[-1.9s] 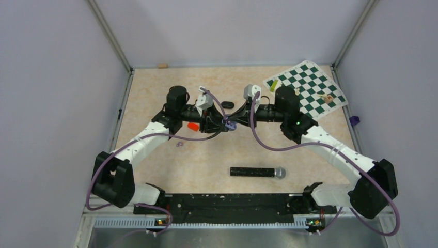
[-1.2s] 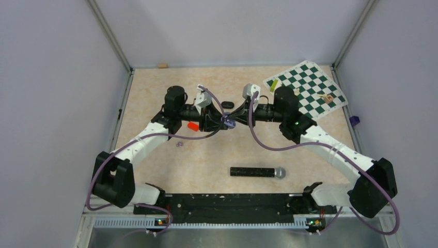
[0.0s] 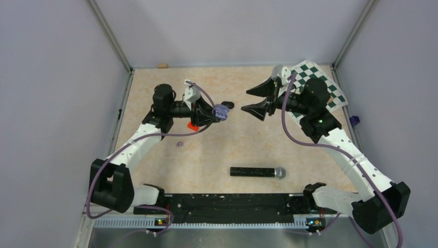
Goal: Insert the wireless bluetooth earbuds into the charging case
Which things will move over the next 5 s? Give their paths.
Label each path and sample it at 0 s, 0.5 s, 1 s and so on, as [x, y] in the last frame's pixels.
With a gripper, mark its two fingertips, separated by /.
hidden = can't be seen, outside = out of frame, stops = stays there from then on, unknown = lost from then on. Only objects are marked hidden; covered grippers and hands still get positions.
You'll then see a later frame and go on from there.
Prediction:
lavender charging case: [220, 112] [182, 87] [154, 95] [149, 92] [150, 92] [150, 92] [151, 93] [164, 93] [197, 95] [211, 110] [214, 121]
small purple earbud: [179, 144] [179, 144] [179, 144] [179, 144] [179, 144] [179, 146] [182, 143] [205, 135] [243, 124] [247, 125] [245, 127]
robot's left gripper: [219, 113]/[220, 119] [181, 88]/[183, 94] [152, 97]/[156, 100] [150, 95]/[154, 98] [150, 96]/[154, 99] [150, 96]/[154, 99] [151, 97]/[155, 99] [161, 97]/[165, 101] [199, 97]/[200, 101] [210, 113]/[210, 117] [212, 123]/[212, 127]
robot's right gripper: [242, 106]/[246, 91] [225, 112]/[231, 102] [192, 130]/[197, 122] [181, 147]/[184, 139] [179, 147]/[182, 140] [179, 147]/[180, 144] [182, 146]/[183, 144] [204, 126]/[205, 124] [245, 125]/[247, 123] [248, 125]/[250, 124] [244, 126]/[251, 123]

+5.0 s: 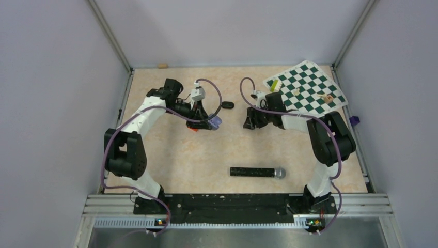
robot's right gripper: [244, 126]/[251, 123] [242, 130]/[248, 127] [240, 132]/[246, 129] [242, 115]/[246, 112] [250, 119]/[253, 117] [249, 122]/[252, 120] [248, 124]/[250, 123] [246, 125]/[248, 124] [245, 127]/[247, 126] [244, 129]/[246, 129] [243, 129]/[244, 129]

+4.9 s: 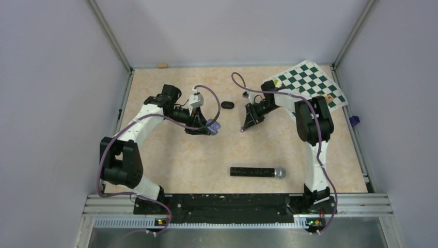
lavender charging case: [213, 127] [213, 127] [213, 127] [213, 124] [214, 118] [215, 115] [221, 125] stops
small purple earbud: [242, 130] [240, 131] [240, 128] [241, 121] [244, 114] [245, 108] [238, 110] [234, 119] [231, 124] [228, 125] [227, 126]
robot's left gripper: [211, 129]/[211, 133] [211, 129]/[211, 133] [211, 129]/[211, 133] [211, 128]/[211, 133] [211, 127]/[211, 132] [213, 116]/[213, 120] [218, 126]/[217, 131] stops
robot's right gripper: [243, 130]/[245, 129] [240, 130]/[241, 130] [240, 128]/[240, 128] [242, 116]/[242, 116] [243, 112]/[244, 112] [247, 104]/[248, 104] [238, 108]/[238, 108] [236, 118]/[236, 117] [232, 122]/[232, 122] [230, 123]/[230, 123] [228, 124]/[228, 123]

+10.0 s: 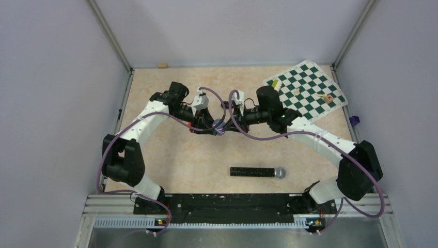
lavender charging case: [218, 127] [218, 127] [218, 127] [219, 127] [219, 127] [220, 128] [219, 128] [218, 130] [221, 127] [232, 117] [235, 110]
robot's left gripper: [218, 128]/[217, 133] [218, 128]/[216, 134] [218, 129]/[216, 134] [218, 128]/[216, 134] [218, 128]/[217, 134] [218, 128]/[217, 134] [218, 129]/[217, 134] [218, 129]/[217, 134] [219, 127]/[218, 132] [233, 117]/[234, 119] [233, 113]/[237, 112]
robot's right gripper: [223, 129]/[223, 128] [223, 129]/[223, 128] [223, 129]/[223, 128] [224, 133]/[224, 129] [234, 118]/[240, 101] [230, 121]/[237, 103] [226, 126]/[233, 110] [225, 129]/[230, 112] [237, 109]/[249, 92] [278, 89]/[298, 78] [279, 96]/[300, 85]

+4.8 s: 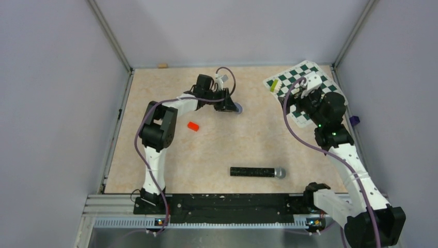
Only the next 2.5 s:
lavender charging case: [237, 108] [230, 114] [226, 118] stops
robot's left gripper: [235, 111]/[238, 111] [227, 119]/[231, 117] [224, 122]/[230, 119] [221, 121]/[235, 116] [214, 120]/[230, 116] [205, 107]/[221, 107]

